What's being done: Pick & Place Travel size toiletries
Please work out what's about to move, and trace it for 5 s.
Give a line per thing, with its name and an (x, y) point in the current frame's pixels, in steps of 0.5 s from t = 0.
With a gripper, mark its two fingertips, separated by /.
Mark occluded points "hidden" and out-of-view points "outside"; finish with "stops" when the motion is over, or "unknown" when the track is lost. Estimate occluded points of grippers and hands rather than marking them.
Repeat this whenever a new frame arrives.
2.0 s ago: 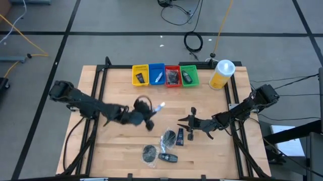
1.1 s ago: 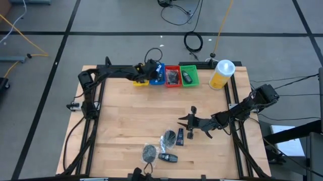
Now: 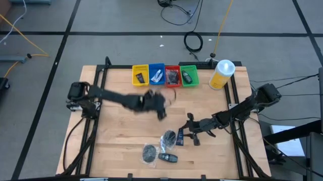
dark round pad in clear wrapper: (170, 139) (170, 139) (169, 139) (167, 137) (164, 134) stops
robot's left gripper: (162, 99)/(166, 106) (165, 129)/(167, 136) (174, 132)/(176, 138) (176, 125)/(178, 130) (167, 113)/(170, 118) (163, 115)/(167, 120) (160, 108)/(162, 115) (160, 110)/(160, 120) (157, 113)/(157, 116) (153, 112)/(154, 113) (143, 83)/(144, 83)
robot's right gripper: (180, 135)/(179, 130) (193, 143)/(191, 135) (186, 140)/(186, 133) (179, 134)/(181, 125) (173, 121)/(177, 113) (182, 122)/(185, 114) stops

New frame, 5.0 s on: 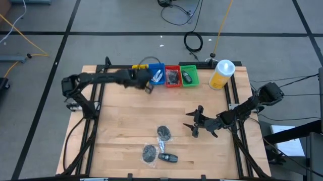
robot's left gripper: (143, 83)/(144, 83) (142, 76)/(143, 76) (140, 74)/(145, 76) (148, 81)/(154, 86) (163, 112)/(167, 118) (173, 132)/(174, 139) (165, 136)/(165, 143) (163, 129)/(164, 136) (166, 122)/(168, 132) (161, 121)/(164, 128) (161, 127)/(163, 131)
robot's right gripper: (183, 123)/(185, 115) (183, 123)/(185, 115) (183, 123)/(185, 115) (183, 123)/(185, 115) (183, 123)/(185, 115) (183, 127)/(184, 118) (186, 139)/(184, 130) (188, 143)/(186, 134) stops

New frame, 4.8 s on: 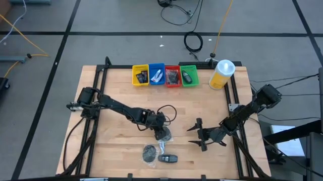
dark round pad in clear wrapper: (165, 134) (165, 134) (167, 128) (169, 129) (169, 129) (169, 129) (169, 126) (172, 129) (173, 128) (173, 125) (174, 122)
robot's left gripper: (161, 125)/(164, 130) (163, 128)/(163, 129) (168, 121)/(168, 122) (171, 123)/(171, 123) (167, 117)/(170, 123) (167, 119)/(168, 122) (167, 119)/(167, 119) (173, 122)/(173, 122) (173, 120)/(173, 120) (172, 118)/(172, 118) (174, 121)/(174, 121)
robot's right gripper: (188, 141)/(187, 131) (187, 140)/(186, 130) (187, 139)/(186, 129) (182, 130)/(183, 121) (181, 129)/(182, 121) (181, 129)/(182, 121) (181, 130)/(182, 121) (180, 126)/(182, 117) (178, 130)/(178, 124) (177, 126)/(178, 119) (177, 123)/(177, 119)

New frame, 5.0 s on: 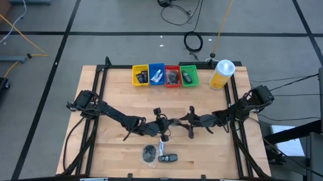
dark round pad in clear wrapper: (174, 122) (177, 124) (180, 125) (179, 125) (179, 125) (180, 125) (177, 108) (173, 79) stops
robot's left gripper: (174, 121)/(174, 121) (173, 118)/(175, 124) (173, 120)/(174, 131) (174, 123)/(174, 135) (176, 122)/(175, 133) (177, 123)/(177, 128) (177, 111)/(177, 112) (176, 80)/(176, 81) (173, 72)/(173, 75) (170, 71)/(173, 79) (172, 78)/(174, 81)
robot's right gripper: (177, 123)/(177, 119) (179, 123)/(179, 122) (179, 125)/(179, 125) (179, 125)/(179, 124) (179, 125)/(179, 124) (178, 125)/(178, 124) (183, 121)/(183, 119) stops

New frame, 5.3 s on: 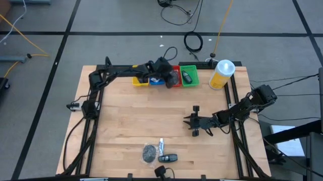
small white toothpaste tube: (161, 147) (161, 147) (161, 147) (161, 147) (161, 147) (161, 147) (162, 147) (164, 148) (166, 148) stops
robot's left gripper: (172, 77)/(172, 77) (171, 76)/(171, 76) (168, 103)/(168, 103) (159, 134)/(159, 135) (156, 142)/(156, 142) (158, 134)/(160, 141) (159, 138)/(162, 144) (156, 139)/(160, 144) (158, 142)/(161, 145) (161, 138)/(161, 138) (166, 143)/(167, 147)
robot's right gripper: (183, 121)/(183, 118) (183, 121)/(183, 118) (182, 124)/(182, 121) (181, 132)/(180, 129) (183, 149)/(180, 142) (185, 147)/(183, 139) (185, 145)/(183, 138) stops

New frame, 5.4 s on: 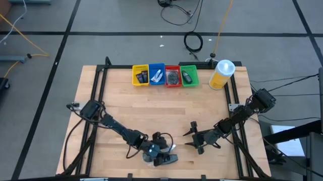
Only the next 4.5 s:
small white toothpaste tube: (169, 150) (171, 144) (173, 141) (173, 141) (173, 141) (171, 139) (168, 115) (162, 82) hidden (159, 77)
robot's left gripper: (168, 148)/(168, 156) (166, 144)/(166, 147) (165, 137)/(165, 137) (176, 137)/(175, 145) (174, 138)/(173, 143) (173, 138)/(173, 138) (169, 117)/(169, 117) (161, 77)/(161, 77) (157, 73)/(159, 73) (159, 77)/(163, 80)

